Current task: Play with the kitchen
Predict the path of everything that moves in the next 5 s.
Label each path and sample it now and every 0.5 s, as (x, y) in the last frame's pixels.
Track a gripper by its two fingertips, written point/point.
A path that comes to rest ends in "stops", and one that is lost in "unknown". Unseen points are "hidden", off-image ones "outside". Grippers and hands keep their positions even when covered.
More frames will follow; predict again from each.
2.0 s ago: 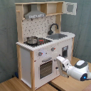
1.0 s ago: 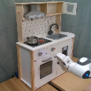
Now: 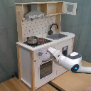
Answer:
gripper: (48, 51)/(51, 56) (44, 52)/(47, 57) (42, 53)/(45, 59) (40, 51)/(42, 57) (40, 50)/(41, 56) (41, 53)/(41, 53) (40, 50)/(41, 56) (40, 52)/(40, 56) (40, 54)/(40, 54) stops

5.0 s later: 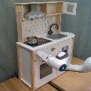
gripper: (40, 54)/(40, 54) (40, 54)/(40, 54) (40, 54)/(40, 54) (40, 54)/(40, 54) (40, 54)/(40, 54) (40, 54)/(40, 54) (37, 55)/(43, 53) (37, 57)/(43, 55) (38, 56)/(43, 54) (41, 53)/(46, 52) (45, 49)/(50, 49)

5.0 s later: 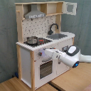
gripper: (45, 49)/(50, 49) (49, 44)/(54, 45) (53, 41)/(57, 43) (55, 44)/(59, 46) (56, 48)/(60, 50) (56, 48)/(60, 52) (56, 47)/(60, 51) (56, 47)/(59, 51) (57, 47)/(59, 51) (55, 47)/(58, 52) (53, 47)/(56, 52)

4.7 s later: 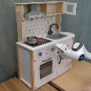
gripper: (54, 47)/(57, 52) (52, 47)/(55, 52) (53, 49)/(53, 49) (53, 49)/(53, 49) (53, 49)/(53, 49) (53, 49)/(53, 49) (53, 49)/(53, 49) (53, 49)/(53, 49) (53, 49)/(53, 49) (51, 50)/(54, 49) (49, 50)/(55, 49)

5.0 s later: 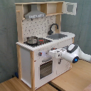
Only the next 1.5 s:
gripper: (49, 50)/(55, 49) (50, 49)/(55, 49) (52, 48)/(58, 49) (54, 49)/(59, 49)

